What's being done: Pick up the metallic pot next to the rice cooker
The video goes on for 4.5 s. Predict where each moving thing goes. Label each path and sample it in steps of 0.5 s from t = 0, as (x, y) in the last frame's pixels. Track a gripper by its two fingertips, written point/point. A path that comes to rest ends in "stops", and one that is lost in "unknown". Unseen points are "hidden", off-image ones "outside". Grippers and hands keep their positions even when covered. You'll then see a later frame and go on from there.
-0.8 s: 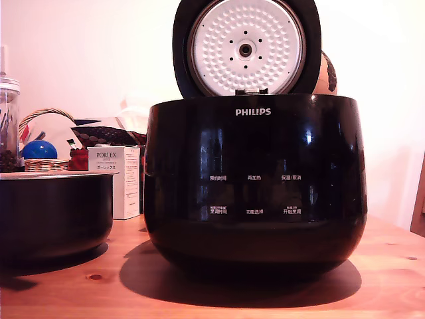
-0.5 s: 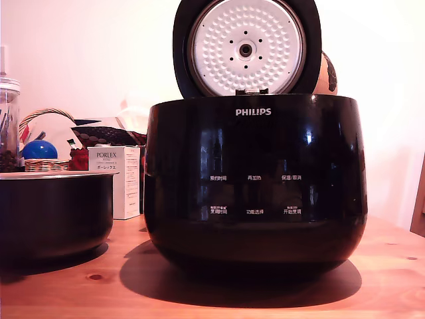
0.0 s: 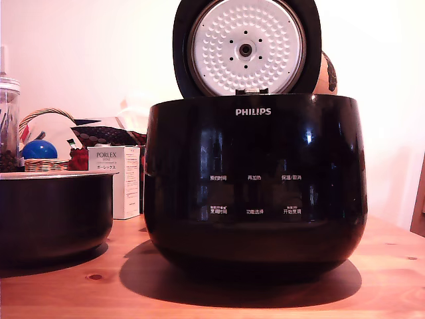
black metal inner pot: (31, 218) (31, 218) (31, 218) (31, 218) (31, 218) (31, 218) (29, 217) (20, 215) (4, 197) (12, 134)
black robot gripper: outside outside outside outside outside (41, 211)/(33, 199) (41, 210)/(37, 202) (43, 203)/(41, 201) (17, 187)/(15, 184) (17, 121)/(15, 119)

